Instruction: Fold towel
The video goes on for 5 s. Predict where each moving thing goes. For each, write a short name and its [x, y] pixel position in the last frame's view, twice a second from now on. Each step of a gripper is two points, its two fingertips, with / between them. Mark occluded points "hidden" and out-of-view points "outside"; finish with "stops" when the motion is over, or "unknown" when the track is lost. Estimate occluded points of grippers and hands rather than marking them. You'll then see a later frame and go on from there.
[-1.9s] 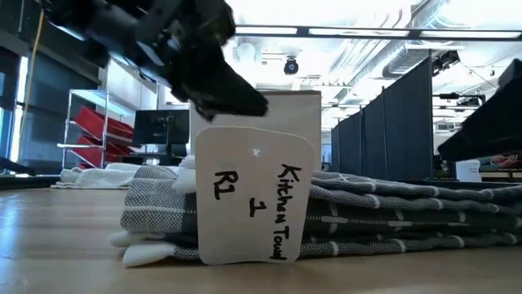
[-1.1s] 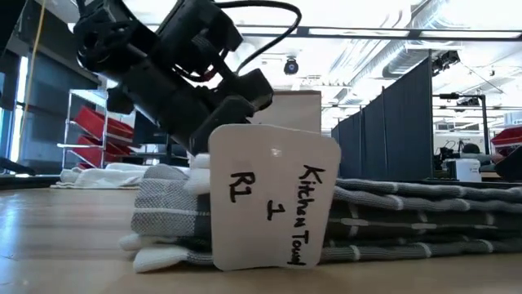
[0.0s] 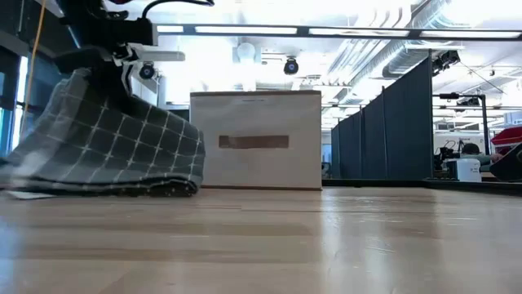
gray checked towel: [106, 145] [104, 142] [124, 143] [123, 151] [121, 159] [120, 166] [120, 166] [120, 166] [120, 166] hidden [120, 166]
white towel with red checks: hidden hidden hidden hidden hidden hidden hidden hidden hidden [208, 159] [252, 145]
left gripper: [130, 114]/[135, 110] [132, 119]/[138, 115] [150, 120]/[156, 117] [156, 114]/[161, 111] [161, 107]/[166, 105] [156, 89]/[162, 86] [120, 36]/[126, 29] outside outside [232, 15]/[240, 10] outside
right gripper: [495, 175]/[490, 168] outside outside outside outside [479, 153]/[477, 139] [393, 58]/[399, 17] [371, 73]/[369, 46] [382, 75]/[384, 42] [389, 78]/[392, 43] [409, 61]/[415, 21]

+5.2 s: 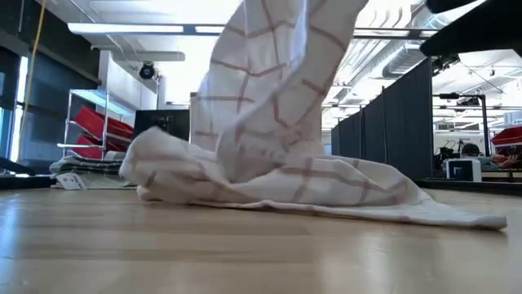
white towel with red checks: [281, 135] [265, 151] [271, 154] [276, 158] [330, 167] [383, 176] [380, 180] [373, 184] [366, 184] [357, 180] [381, 157]
left gripper: outside [228, 16]/[233, 10] [247, 31]/[253, 24] [266, 47]/[273, 39] [238, 63]/[245, 53] [209, 89]/[218, 76] [232, 143]/[238, 128] [230, 156]/[234, 145] [213, 163]/[218, 146] [210, 139]/[216, 131] outside
right gripper: [421, 49]/[427, 6] [397, 47]/[393, 11] [363, 59]/[337, 34] [328, 71]/[280, 57] outside outside outside outside outside outside outside

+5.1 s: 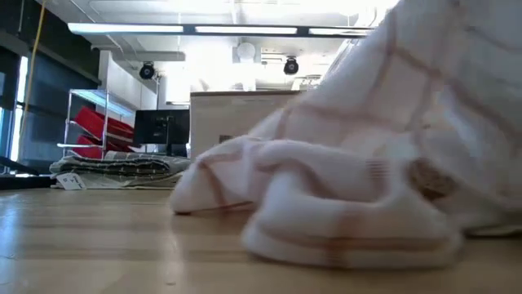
white towel with red checks: [387, 151] [375, 131] [374, 152] [376, 175] [379, 180] [377, 186] [383, 170] [390, 150] [405, 178] [415, 187] [420, 188]
left gripper: outside outside outside [178, 15]/[182, 8] [176, 46]/[181, 39] [183, 84]/[188, 76] [188, 88]/[193, 80] [192, 83]/[197, 75] [202, 139]/[207, 132] [249, 107]/[254, 101] [282, 92]/[290, 87]
right gripper: outside outside outside [338, 36]/[343, 30] outside [475, 143]/[512, 140] outside outside outside outside outside

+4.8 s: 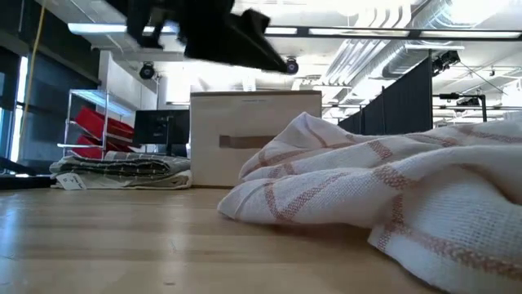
white towel with red checks: [420, 188] [420, 189] [420, 189] [416, 182] [411, 167] [409, 167] [409, 167] [406, 166] [396, 163] [387, 160] [383, 165]
left gripper: [282, 72]/[287, 68] [282, 123]/[294, 115] [280, 159]/[295, 150] [272, 141]/[277, 137] [276, 129]/[283, 124] [281, 125]/[288, 120] [281, 125]/[288, 121] [270, 124]/[278, 119] [243, 120]/[252, 115] [216, 117]/[226, 111] [204, 133]/[219, 119]

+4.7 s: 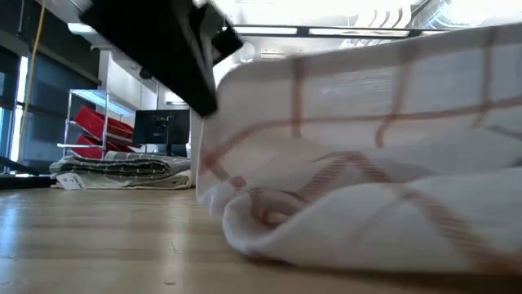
white towel with red checks: [383, 159] [383, 169] [383, 179] [383, 189] [389, 172] [359, 140] [305, 120] [311, 128] [321, 147] [330, 158] [342, 184]
left gripper: [205, 116]/[216, 109] [203, 145]/[222, 126] [202, 174]/[227, 143] [201, 203]/[232, 159] [203, 154]/[213, 142] [181, 67]/[188, 62] [169, 16]/[177, 11] [174, 45]/[184, 38] [215, 67]/[207, 88] [224, 92]/[220, 105] [220, 80]/[226, 76]

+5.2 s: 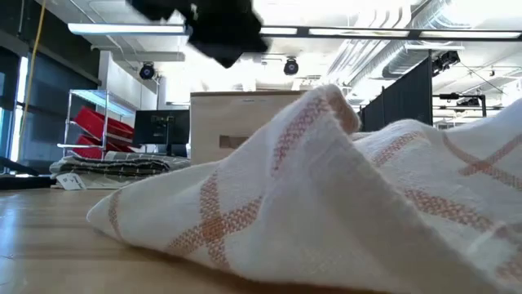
white towel with red checks: [347, 200] [341, 203] [334, 216] [334, 216] [334, 216] [331, 216] [318, 194] [279, 133] [274, 117] [256, 98] [271, 86]
left gripper: [226, 67]/[231, 64] [220, 157]/[255, 129] [152, 201]/[187, 147] [114, 196]/[135, 105] [70, 208]/[109, 90] [96, 292]/[133, 180] [90, 292]/[122, 282] outside outside outside outside

